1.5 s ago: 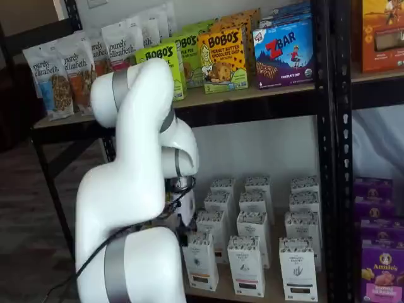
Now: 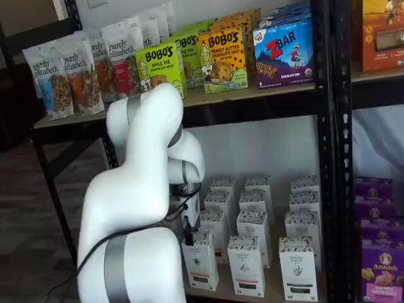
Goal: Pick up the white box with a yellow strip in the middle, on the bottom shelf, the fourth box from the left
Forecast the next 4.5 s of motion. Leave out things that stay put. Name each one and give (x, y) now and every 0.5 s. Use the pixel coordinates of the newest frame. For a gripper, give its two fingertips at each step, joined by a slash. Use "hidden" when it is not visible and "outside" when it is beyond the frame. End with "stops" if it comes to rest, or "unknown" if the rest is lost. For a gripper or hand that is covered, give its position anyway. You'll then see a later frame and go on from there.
white box with yellow strip: (201, 261) (201, 261) (201, 261) (201, 261) (201, 261) (201, 261) (200, 261) (199, 261) (194, 266) (189, 267)
gripper: (190, 238)/(196, 222) (193, 240)/(198, 224) (195, 242)/(200, 226) (196, 245)/(201, 229) (197, 248)/(202, 231) (198, 247)/(203, 234) (198, 247)/(201, 237) (197, 247)/(200, 237) (191, 251)/(195, 241) (186, 252)/(190, 241)

